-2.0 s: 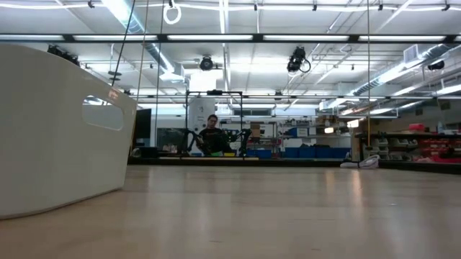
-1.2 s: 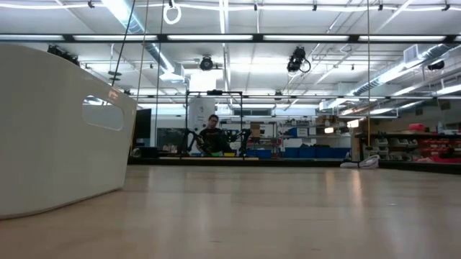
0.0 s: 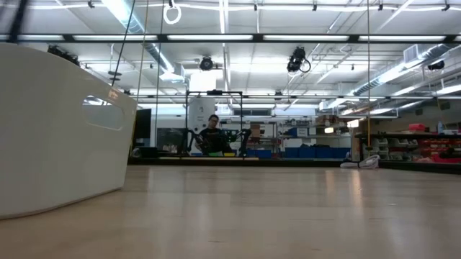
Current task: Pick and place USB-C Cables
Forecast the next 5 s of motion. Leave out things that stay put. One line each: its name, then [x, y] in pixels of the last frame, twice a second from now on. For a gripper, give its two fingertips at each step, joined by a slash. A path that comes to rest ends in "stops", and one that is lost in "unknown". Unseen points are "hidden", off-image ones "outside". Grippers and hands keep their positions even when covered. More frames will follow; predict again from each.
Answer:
robot's left gripper: outside outside [43, 64]/[17, 48] outside outside outside outside outside outside outside outside
robot's right gripper: outside outside outside outside [399, 85]/[392, 77] [277, 122]/[274, 115] [277, 141]/[277, 136] [304, 152]/[305, 149] [331, 155]/[333, 153] [351, 156]/[353, 154] [346, 158]/[349, 158]

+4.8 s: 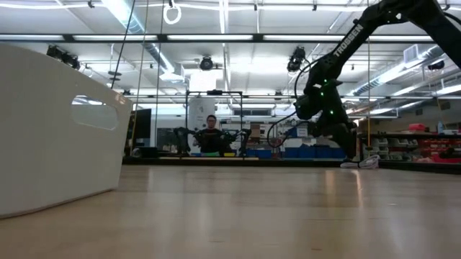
coiled white USB-C cable: [360, 163] [362, 163] [349, 162] [336, 162] [291, 89] [288, 16] hidden hidden hidden hidden hidden
robot's right gripper: [351, 157]/[354, 156] [360, 165]/[363, 163] [362, 169]/[364, 168] [336, 165]/[336, 164] [286, 95]/[286, 95] outside outside outside outside outside outside

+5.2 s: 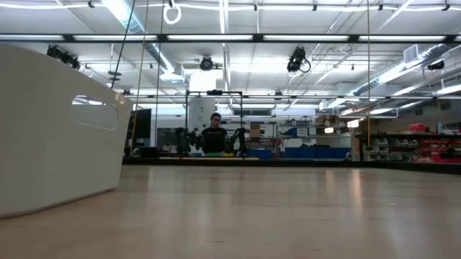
robot's left gripper: outside outside outside outside [18, 65]/outside [98, 77]/[75, 75] [174, 48]/[168, 44] outside outside outside outside
robot's right gripper: outside [394, 14]/[364, 27] [412, 48]/[378, 56] [410, 46]/[377, 55] [409, 45]/[376, 54] [406, 41]/[374, 51] [406, 41]/[374, 51] [406, 41]/[374, 51] [413, 39]/[378, 51] [414, 39]/[379, 51] [420, 37]/[383, 50]

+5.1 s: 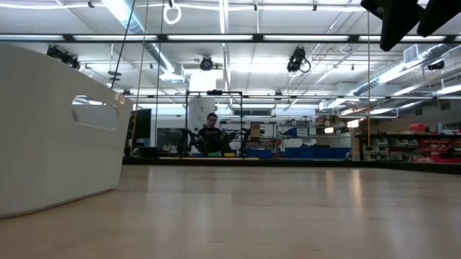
white plastic bin: [59, 131] [59, 131] [59, 131] [59, 131] [59, 131] [65, 133] [113, 147] [188, 138] [211, 144] [230, 150] [242, 150]
robot's left gripper: outside outside [145, 20]/[142, 15] [71, 74]/[68, 70] [58, 105]/[38, 94] [39, 136]/[26, 135] [127, 134]/[127, 134] [189, 126]/[189, 126] [209, 143]/[209, 143] [233, 131]/[233, 131] [235, 144]/[235, 144]
robot's right gripper: [423, 36]/[386, 50] [429, 33]/[389, 47] [429, 32]/[389, 47] [419, 35]/[382, 48] [423, 34]/[385, 48] [421, 34]/[384, 48] [420, 34]/[385, 49] [419, 32]/[386, 49] [413, 29]/[383, 47] [415, 22]/[384, 43] [430, 10]/[393, 35]

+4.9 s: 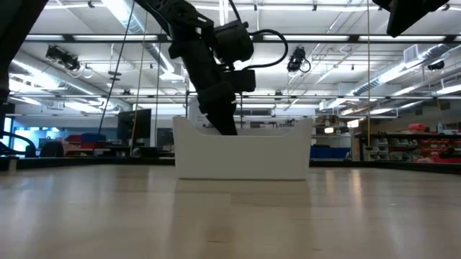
robot's left gripper: [236, 144]/[236, 144] [235, 143]/[235, 143] [237, 142]/[237, 142] [237, 142]/[238, 143] [235, 141]/[236, 143] [236, 141]/[236, 143] [233, 131]/[233, 132] [237, 94]/[237, 93] [205, 76]/[205, 75] outside [227, 1]/[227, 1]
robot's right gripper: [431, 10]/[393, 35] [429, 9]/[391, 34] [438, 44]/[401, 62] [439, 44]/[401, 62] [440, 43]/[402, 62] [453, 38]/[410, 59] [456, 38]/[411, 59] [458, 36]/[412, 58] outside/[432, 63] [365, 44]/[363, 45] [283, 39]/[283, 40]

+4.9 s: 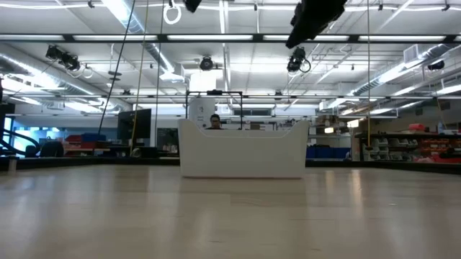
robot's left gripper: outside outside outside [130, 20]/[130, 20] [129, 35]/[129, 35] [125, 16]/[125, 16] [124, 26]/[124, 26] [114, 36]/[114, 36] [113, 41]/[112, 41] stops
robot's right gripper: [291, 42]/[291, 43] outside [361, 0]/[361, 0] [364, 39]/[364, 40] [371, 45]/[371, 45] [368, 53]/[368, 53] [376, 61]/[376, 61] [374, 61]/[373, 62] [372, 67]/[371, 68] stops

